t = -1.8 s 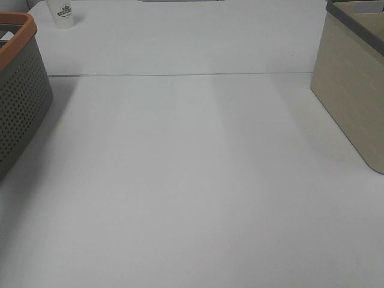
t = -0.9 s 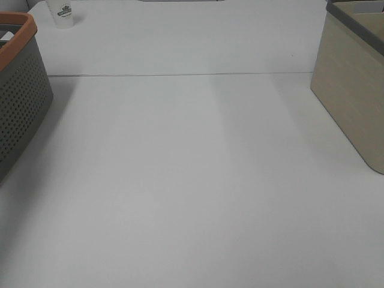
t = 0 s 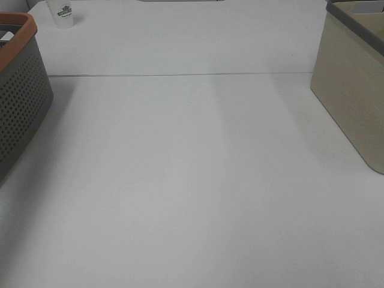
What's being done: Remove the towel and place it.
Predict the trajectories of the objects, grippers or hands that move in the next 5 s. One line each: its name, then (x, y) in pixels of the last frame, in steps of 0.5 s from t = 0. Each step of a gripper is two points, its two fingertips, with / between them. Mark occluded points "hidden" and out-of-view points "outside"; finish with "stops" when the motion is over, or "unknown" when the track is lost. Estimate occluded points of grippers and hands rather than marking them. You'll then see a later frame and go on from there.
dark gray towel: hidden (7, 22) (6, 5) (83, 11) (108, 32) (107, 59) (111, 74) (133, 71) (171, 72) (163, 71) (155, 71)
right gripper: outside outside outside outside outside outside (324, 120)/(326, 138) (295, 105)/(297, 121) (280, 96)/(281, 111) (205, 99)/(203, 112) (130, 101)/(126, 113)

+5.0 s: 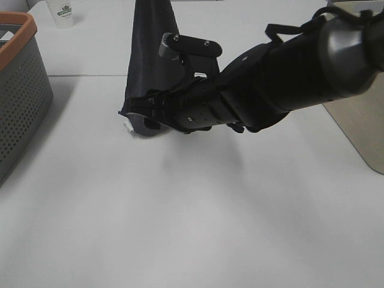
dark gray towel: (155, 71) (158, 70) (160, 70) (162, 69) (162, 69) (155, 69) (148, 69) (181, 63) (203, 53) (184, 43) (165, 34)
right gripper: (130, 101)/(126, 113) (125, 104)/(123, 115) (120, 106)/(119, 116) (116, 108)/(116, 117) (112, 107)/(112, 115) (118, 112)/(119, 122) (125, 119)/(127, 129) (230, 64)/(230, 72) (278, 12)/(280, 17) outside outside

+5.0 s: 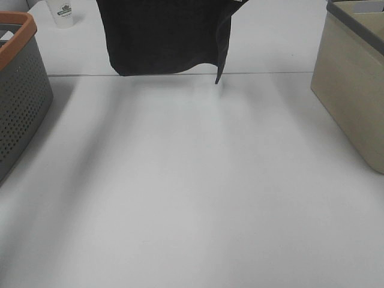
dark gray towel: (165, 34) (175, 77) (187, 112) (192, 127) (191, 142) stops
left gripper: outside (101, 66)/(99, 68) (108, 103)/(106, 105) (110, 139)/(108, 141) (126, 133)/(111, 146) (134, 99)/(122, 117) (123, 30)/(117, 41) outside outside outside outside
right gripper: outside (253, 98)/(256, 103) (253, 144)/(259, 149) (253, 174)/(260, 179) (258, 184)/(277, 191) (256, 126)/(274, 138) (263, 42)/(281, 53) outside outside outside outside

